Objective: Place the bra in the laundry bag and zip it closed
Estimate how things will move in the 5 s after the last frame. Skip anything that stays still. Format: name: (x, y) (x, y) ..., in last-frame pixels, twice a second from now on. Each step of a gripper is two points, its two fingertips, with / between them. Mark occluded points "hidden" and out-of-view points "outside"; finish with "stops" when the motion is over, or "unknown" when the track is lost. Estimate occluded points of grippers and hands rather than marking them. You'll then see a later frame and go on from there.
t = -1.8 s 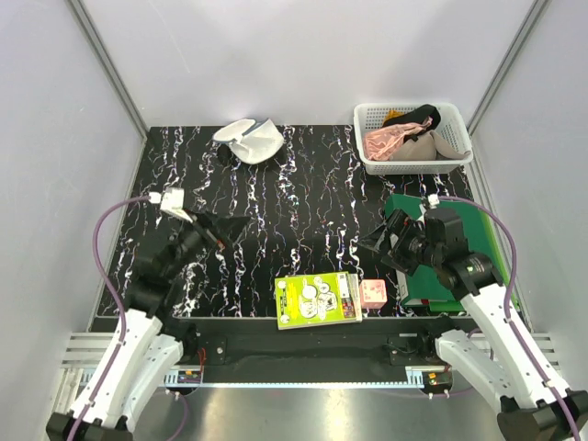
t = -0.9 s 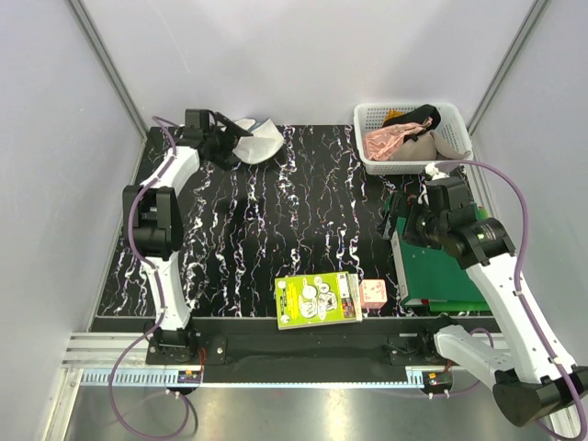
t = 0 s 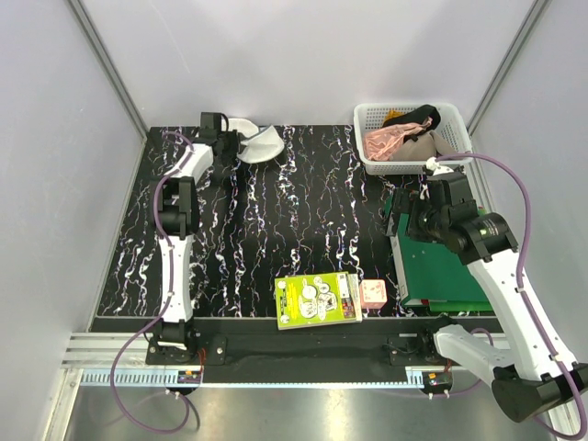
white mesh laundry bag: (254, 141) (264, 173) (279, 196) (291, 215) (292, 216) (288, 216) (294, 223) (304, 232) (299, 228) (274, 214) (252, 201)
robot's left gripper: (245, 144)/(245, 140) (264, 171)/(264, 171) (272, 207)/(290, 206) (278, 163)/(302, 165) (294, 200)/(317, 209) (304, 199)/(304, 199) (299, 173)/(299, 173) (287, 175)/(287, 175) (284, 167)/(284, 167) (248, 154)/(248, 154) (212, 152)/(212, 152)
robot's right gripper: (385, 225)/(418, 230) (364, 231)/(394, 236) (342, 218)/(368, 225) (337, 201)/(361, 213) (338, 209)/(361, 224) (338, 216)/(361, 232) (317, 207)/(336, 222) (319, 212)/(339, 224) (319, 225)/(333, 232) (314, 209)/(314, 209) (307, 186)/(307, 186)

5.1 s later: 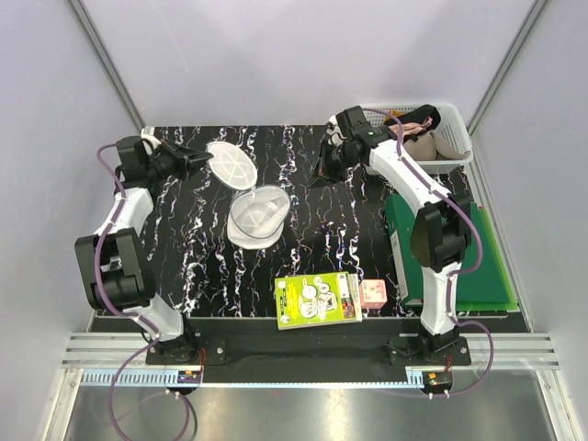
white mesh laundry bag: (250, 199) (240, 214) (233, 223) stops
beige bra: (426, 148) (426, 148) (426, 148) (426, 148) (425, 148) (422, 147) (424, 144) (448, 106) (376, 131) (332, 176) (324, 193)
robot's left gripper: (210, 155)/(210, 154) (188, 189)/(201, 166) (180, 219)/(203, 202) (218, 215)/(237, 210) (226, 204)/(243, 199) (228, 200)/(244, 196) (231, 202)/(247, 198) (228, 220)/(244, 215) (237, 216)/(257, 209) (270, 197)/(283, 194) (307, 206)/(318, 195)
robot's right gripper: (308, 187)/(308, 187) (328, 171)/(330, 172) (392, 125)/(409, 138) (438, 126)/(447, 135) (431, 130)/(442, 148) (440, 137)/(440, 153) (443, 137)/(443, 137) (474, 89)/(474, 89) (397, 110)/(397, 110) (343, 173)/(343, 173) (340, 183)/(340, 183)

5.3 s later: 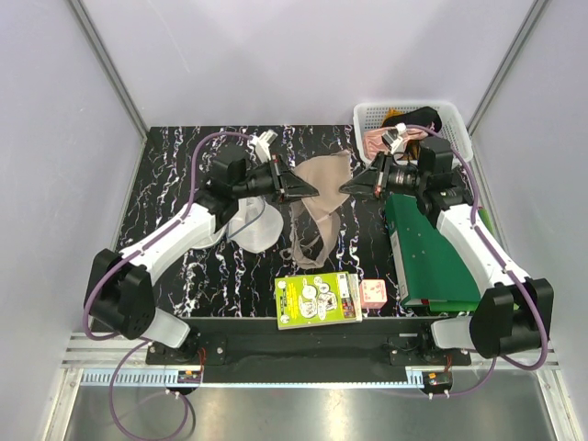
beige bra: (322, 198) (337, 188) (346, 201) (344, 218) (339, 237) (339, 237) (341, 228) (339, 223) (333, 226) (327, 240) (326, 231)
robot's left gripper: (317, 191)/(318, 191) (337, 185)/(337, 185) (353, 194)/(353, 194) (336, 215)/(336, 215) (330, 233)/(330, 233) (326, 224)/(329, 232) (303, 239)/(310, 253) (316, 247)/(317, 251) (310, 253)/(310, 253) (311, 247)/(311, 247) (310, 223)/(313, 222)
robot's right gripper: (340, 189)/(340, 189) (352, 202)/(369, 211) (358, 215)/(378, 220) (353, 221)/(369, 217) (348, 213)/(356, 210) (343, 207)/(343, 207) (342, 200)/(342, 200) (342, 194)/(342, 194) (341, 189)/(341, 189) (340, 199)/(340, 199) (347, 189)/(347, 189)

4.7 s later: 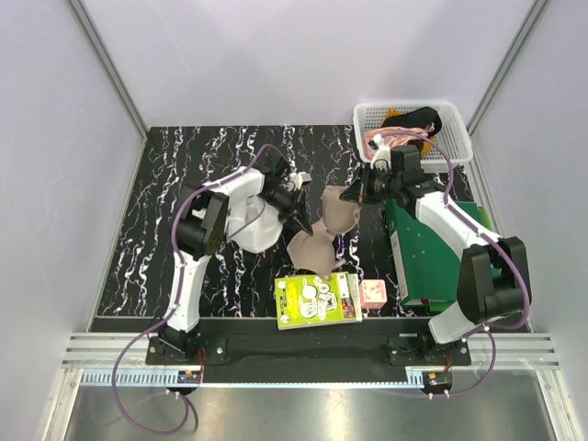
robot's left gripper: (312, 233)/(312, 233) (303, 219)/(311, 217) (306, 224)/(309, 224) (307, 235)/(309, 235) (308, 235)/(310, 234) (291, 219)/(300, 218) (279, 216)/(293, 214) (303, 226)/(317, 226) (295, 231)/(304, 230) stops
robot's right gripper: (342, 197)/(342, 197) (353, 188)/(353, 188) (360, 187)/(360, 187) (340, 197)/(340, 197) (322, 210)/(326, 211) (316, 215)/(324, 218) (301, 221)/(321, 232) (338, 224)/(359, 238) (329, 229)/(347, 243) (320, 227)/(335, 242) (322, 221)/(329, 232)

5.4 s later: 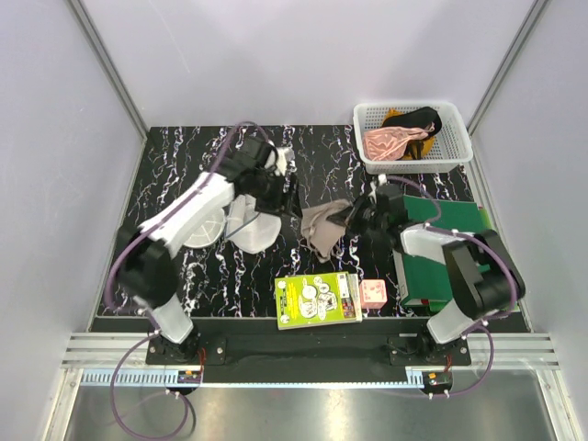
white mesh laundry bag: (231, 223) (232, 224) (243, 228) (258, 231) (259, 231) (260, 230) (259, 230) (259, 229) (264, 225) (274, 220) (283, 213)
beige bra: (325, 226) (335, 195) (332, 187) (309, 174) (278, 171) (253, 176) (246, 184) (255, 194) (271, 208) (288, 216) (298, 215)
robot's left gripper: (281, 215)/(301, 216) (248, 222)/(274, 221) (287, 231)/(309, 230) (201, 235)/(221, 221) (196, 251)/(207, 240) (204, 244)/(204, 244) (202, 238)/(202, 238) (201, 232)/(201, 232) (206, 214)/(206, 214) (219, 200)/(219, 200) (230, 176)/(230, 176)
robot's right gripper: (330, 220)/(330, 220) (340, 189)/(340, 189) (345, 180)/(345, 180) (313, 168)/(313, 168) (266, 170)/(266, 170) (249, 171)/(249, 171) (248, 179)/(248, 179) (256, 192)/(256, 192) (274, 202)/(274, 202) (286, 207)/(286, 207) (295, 218)/(295, 218)

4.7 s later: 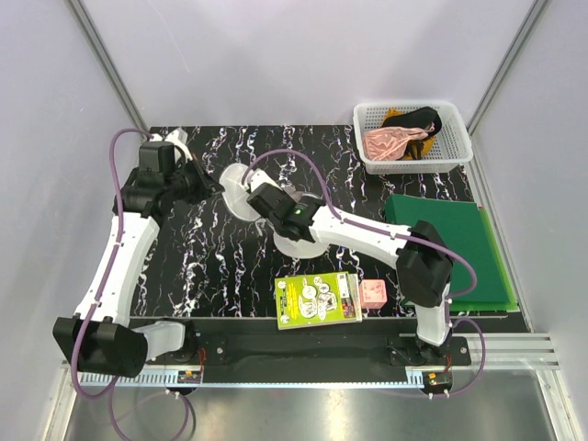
white mesh laundry bag: (280, 215) (285, 212) (284, 214) (283, 214) (281, 210) (277, 202) (281, 210) (283, 218) (284, 219) (289, 216) (297, 218)
robot's left gripper: (222, 187)/(222, 187) (231, 176)/(231, 176) (231, 180)/(231, 180) (231, 181)/(231, 181) (233, 179)/(233, 179) (220, 162)/(220, 162) (252, 188)/(252, 188) (269, 184)/(301, 187) (254, 205)/(277, 202) (262, 219)/(281, 215) (257, 195)/(277, 192)
robot's right gripper: (291, 211)/(291, 211) (290, 227)/(297, 221) (281, 230)/(306, 211) (325, 208)/(353, 206) (324, 224)/(326, 224) (321, 189)/(321, 189) (308, 204)/(308, 204) (310, 204)/(310, 204) (305, 204)/(305, 204) (295, 183)/(299, 184) (312, 177)/(334, 180)

